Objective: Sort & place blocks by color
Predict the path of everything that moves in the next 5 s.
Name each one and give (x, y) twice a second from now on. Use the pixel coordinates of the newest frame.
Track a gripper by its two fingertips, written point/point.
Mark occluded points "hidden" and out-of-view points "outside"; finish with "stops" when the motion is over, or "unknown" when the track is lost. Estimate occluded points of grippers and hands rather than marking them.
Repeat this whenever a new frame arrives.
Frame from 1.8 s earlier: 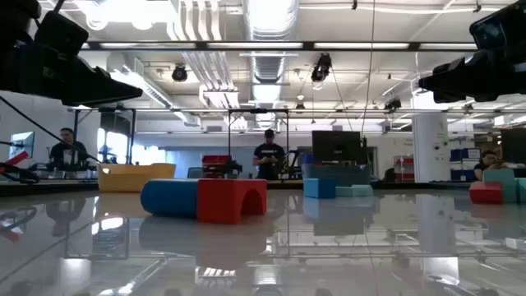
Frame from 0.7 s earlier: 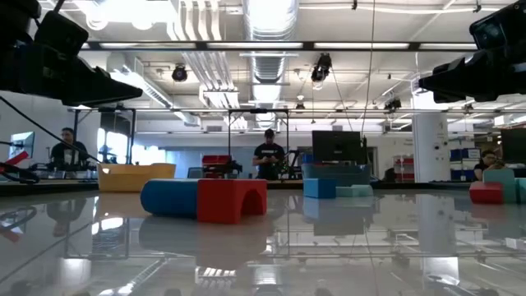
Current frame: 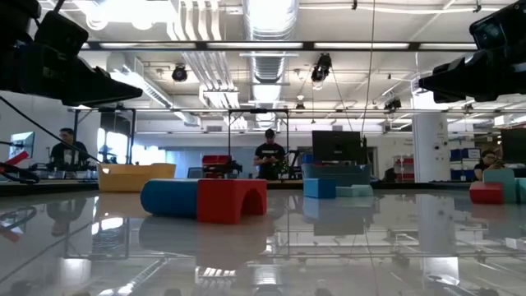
robot's left gripper: (136, 99)/(132, 98) (136, 99)/(132, 98) (136, 99)/(132, 98) (136, 99)/(132, 98) (135, 88)/(132, 79) (136, 27)/(132, 13) (137, 28)/(134, 16) stops
robot's right gripper: (427, 102)/(424, 102) (427, 102)/(424, 102) (414, 101)/(412, 101) (415, 99)/(414, 102) (409, 54)/(407, 56) (415, 4)/(413, 8) (373, 4)/(372, 7) (329, 39)/(330, 42) (317, 71)/(319, 72) (327, 124)/(331, 124) (313, 160)/(338, 160)

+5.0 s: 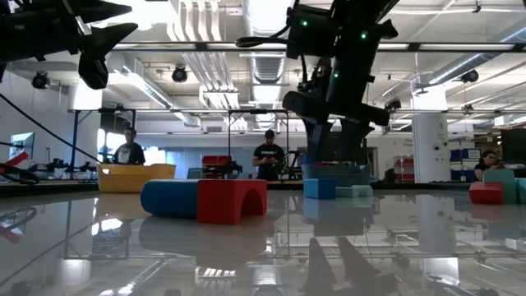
blue rectangular block: (320, 188) (320, 188) (306, 172) (291, 155) (253, 57) (251, 21) (254, 18) (255, 17) (251, 24) (217, 57) (167, 100)
robot's left gripper: (139, 30)/(136, 19) (139, 30)/(136, 18) (139, 30)/(136, 19) (139, 30)/(136, 19) (148, 24)/(146, 13) outside (227, 7)/outside (243, 10)/outside (245, 4)/outside (186, 67)/(195, 67) (145, 119)/(152, 121)
robot's right gripper: (313, 160)/(338, 160) (304, 180)/(332, 180) (308, 187)/(321, 187) (293, 162)/(301, 162) (244, 46)/(246, 55) (255, 14)/(254, 23) (255, 15)/(254, 23) (255, 15)/(254, 23) (256, 13)/(254, 22) (279, 51)/(290, 62) (292, 48)/(302, 58)

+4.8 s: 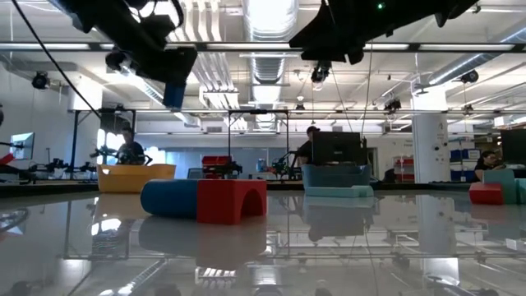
blue rectangular block: (175, 90) (155, 116) (135, 141) (122, 157) hidden hidden hidden hidden hidden hidden hidden
flat teal block: (332, 192) (332, 192) (332, 192) (332, 192) (332, 192) (332, 192) (332, 192) (332, 192) (332, 192) (329, 192) (320, 161)
robot's left gripper: (171, 86)/(179, 87) (142, 135)/(145, 138) (140, 154)/(133, 156) (142, 162)/(135, 164) (142, 152)/(135, 155) (196, 89)/(201, 87) (217, 49)/(222, 42) (216, 46)/(221, 39) (216, 42)/(222, 36) (216, 42)/(222, 37) (220, 37)/(224, 27)
robot's right gripper: (291, 45)/(302, 55) (290, 51)/(301, 60) (290, 51)/(301, 60) (290, 51)/(301, 60) (291, 53)/(301, 62) (295, 63)/(306, 74) (318, 95)/(326, 105) (329, 150)/(333, 148) (323, 195)/(331, 186) (324, 199)/(329, 195) (316, 168)/(319, 168)

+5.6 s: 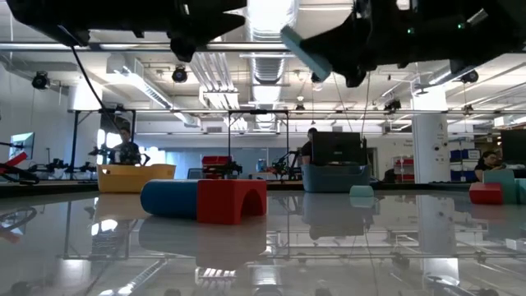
flat teal block: (306, 53) (304, 34) (302, 16) (299, 3) (297, 11) hidden hidden hidden hidden hidden hidden
robot's left gripper: (240, 20)/(242, 5) (248, 18)/(251, 1) (266, 5)/outside outside outside (279, 34)/(285, 24) (31, 81)/(44, 75) outside outside (177, 54)/(177, 39) (191, 70)/(195, 66)
robot's right gripper: (301, 46)/(301, 53) (299, 4)/(297, 14) outside outside/(290, 8) outside/(290, 9) (293, 4)/(291, 27) (313, 13)/(313, 32) (313, 15)/(313, 34) (315, 24)/(314, 43) (315, 33)/(316, 55) (281, 45)/(286, 60)

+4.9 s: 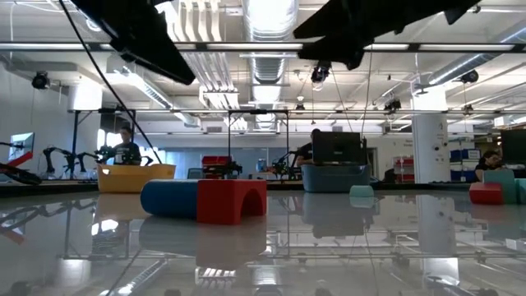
flat red block: hidden hidden hidden hidden hidden hidden hidden (257, 186) (312, 144) hidden hidden
robot's left gripper: (189, 77)/(192, 73) (165, 54)/(174, 53) (154, 60)/(162, 58) (154, 58)/(162, 55) (154, 57)/(162, 54) (155, 57)/(164, 54) (155, 58)/(164, 55) (159, 56)/(168, 53) (165, 61)/(174, 59) (169, 61)/(179, 57) (180, 63)/(186, 54)
robot's right gripper: (294, 37)/(298, 54) (242, 98)/(253, 105) (222, 159)/(232, 160) (203, 171)/(204, 171) (234, 180)/(234, 180) (242, 153)/(242, 153) (239, 194)/(234, 189) (238, 192)/(237, 190) (312, 132)/(311, 130) (324, 160)/(324, 159) (324, 148)/(326, 148)

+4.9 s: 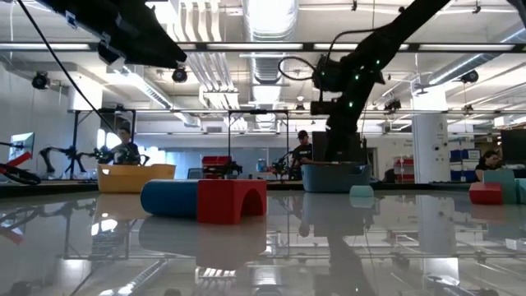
blue cylinder block: (174, 199) (174, 199) (174, 199) (174, 199) (173, 198) (169, 195) (164, 154) (152, 129) (136, 149) hidden hidden
robot's left gripper: (175, 63)/(183, 56) (201, 71)/(200, 53) (167, 74)/(144, 37) (184, 143)/(149, 144) (192, 181)/(161, 192) (174, 194)/(153, 200) (153, 135)/(141, 134) (131, 134)/(135, 136) (134, 156)/(140, 159) (136, 164)/(143, 167) (137, 161)/(145, 165)
robot's right gripper: (326, 156)/(326, 154) (322, 117)/(321, 124) (356, 94)/(350, 99) (359, 85)/(353, 91) (359, 86)/(353, 92) (358, 87)/(353, 92) (355, 84)/(350, 89) stops

